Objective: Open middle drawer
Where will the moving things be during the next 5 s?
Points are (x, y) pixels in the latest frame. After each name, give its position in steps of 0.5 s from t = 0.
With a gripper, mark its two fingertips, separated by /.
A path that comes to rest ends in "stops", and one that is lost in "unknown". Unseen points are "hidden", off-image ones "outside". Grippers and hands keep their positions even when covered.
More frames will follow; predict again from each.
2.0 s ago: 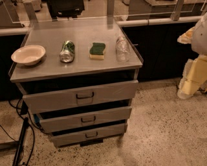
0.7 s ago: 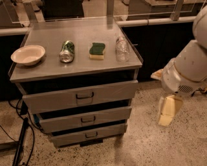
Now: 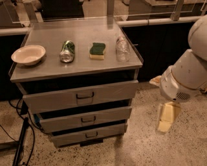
robot gripper: (150, 82)/(161, 132) (138, 91)/(147, 137) (135, 94)/(143, 138) (129, 98)/(136, 141) (117, 103)/(123, 143) (113, 107)/(117, 147) (104, 113)/(106, 150) (103, 114)/(103, 148) (101, 114)/(101, 146) (101, 114)/(100, 144) (104, 113)/(102, 142)

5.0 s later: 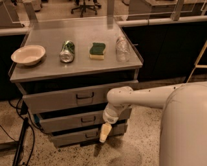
gray drawer with black handle: (84, 108) (84, 108) (84, 108) (84, 108) (84, 108) (84, 108) (84, 109) (84, 112) (86, 121) (87, 129) (87, 130)
robot gripper: (104, 113)/(102, 142) (101, 113)/(99, 139) (100, 113)/(98, 138) (99, 113)/(97, 138) (97, 113)/(96, 136) (97, 114)/(95, 136) (96, 116)/(95, 138) (97, 118)/(96, 140) (100, 123)/(98, 147) (105, 130)/(102, 155) (110, 137)/(107, 165)

